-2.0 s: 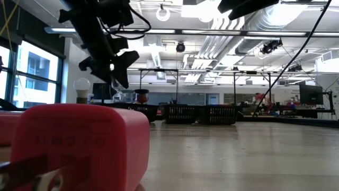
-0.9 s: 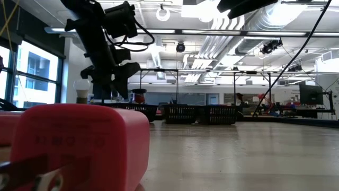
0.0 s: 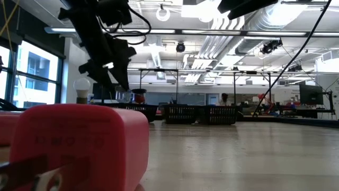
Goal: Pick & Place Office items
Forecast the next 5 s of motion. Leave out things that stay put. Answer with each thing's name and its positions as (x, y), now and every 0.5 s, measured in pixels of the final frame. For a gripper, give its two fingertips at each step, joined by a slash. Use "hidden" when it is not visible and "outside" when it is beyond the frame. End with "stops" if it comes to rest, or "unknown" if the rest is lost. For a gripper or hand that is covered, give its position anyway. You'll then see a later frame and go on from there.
pink wall charger: (8, 128) (8, 128) (8, 128) (8, 128) (8, 128) (11, 128) (36, 76) (66, 10) hidden hidden hidden
robot's left gripper: (113, 90)/(126, 89) (104, 63)/(113, 55) (68, 40)/(55, 14) (63, 49)/(29, 21) (38, 111)/(12, 101) (25, 140)/outside (18, 142)/(4, 144) outside outside outside outside
robot's right gripper: (219, 12)/(228, 17) (220, 12)/(228, 19) (219, 11)/(228, 18) (212, 20)/(222, 25) (215, 20)/(223, 26) (215, 20)/(224, 26) (215, 20)/(224, 26) outside/(207, 11) outside outside outside

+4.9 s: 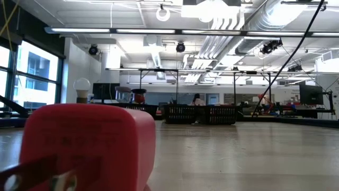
pink wall charger: hidden hidden hidden hidden hidden hidden hidden (222, 90) (216, 97) hidden hidden
robot's right gripper: outside outside outside outside outside outside (206, 19)/(211, 19) (212, 91)/(217, 89) (204, 98)/(212, 98) (203, 81)/(211, 80) (217, 27)/(223, 30)

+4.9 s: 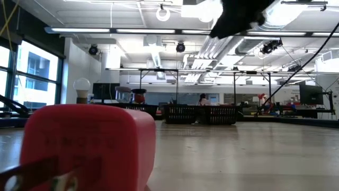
robot's left gripper: outside outside outside (62, 16)/outside (13, 72)/(18, 66) (3, 79)/(11, 76) outside (1, 114)/(12, 116) (9, 117)/(18, 121) outside/(7, 131) (23, 119)/(27, 121)
robot's right gripper: (209, 38)/(216, 38) outside outside outside/(247, 4) outside/(243, 11) (225, 8)/(233, 27) (224, 1)/(231, 26) (225, 1)/(231, 25) (225, 1)/(231, 25) (224, 1)/(231, 25) outside/(209, 20)

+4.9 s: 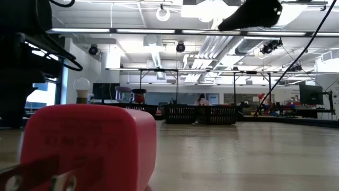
small black item: hidden (88, 3) hidden hidden hidden hidden hidden (130, 20) (166, 59) (178, 92) hidden
robot's left gripper: (11, 124)/(15, 127) (105, 21)/(102, 4) outside outside outside outside outside (150, 26)/(152, 11) (130, 59)/(124, 48) (123, 68)/(114, 62) (118, 73)/(105, 66)
robot's right gripper: outside/(220, 27) outside outside outside outside outside outside outside (170, 46)/(175, 52) (169, 88)/(174, 93) (161, 90)/(171, 97)

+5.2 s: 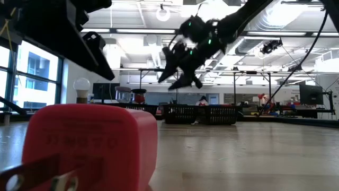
robot's left gripper: (111, 78)/(95, 70) (92, 82)/(64, 68) (90, 79)/(60, 63) (100, 80)/(76, 67) (93, 80)/(64, 66) (96, 80)/(70, 66) (97, 79)/(71, 64) (94, 79)/(65, 64) (93, 79)/(63, 64) (90, 78)/(59, 63) (89, 78)/(57, 62)
robot's right gripper: (158, 82)/(167, 89) (175, 32)/(181, 42) outside outside outside outside outside outside outside outside outside

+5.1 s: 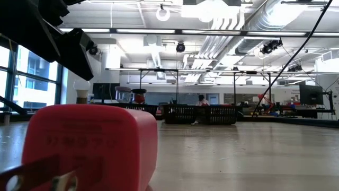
white wall charger: hidden hidden hidden hidden (267, 71) (217, 85) (215, 97) hidden hidden hidden hidden
robot's left gripper: (89, 78)/(57, 62) (89, 78)/(57, 62) (89, 78)/(57, 62) (89, 78)/(57, 62) (91, 78)/(60, 63) (87, 79)/(53, 63) (74, 76)/(26, 57) (77, 76)/(32, 58) (88, 63)/(51, 34) (121, 23)/outside (145, 46)/(67, 24)
robot's right gripper: outside outside outside outside (253, 74)/(259, 73) (203, 85)/(209, 85) (202, 99)/(215, 99) (200, 78)/(216, 81) (223, 23)/(237, 36) outside/(256, 17) outside/(251, 16)

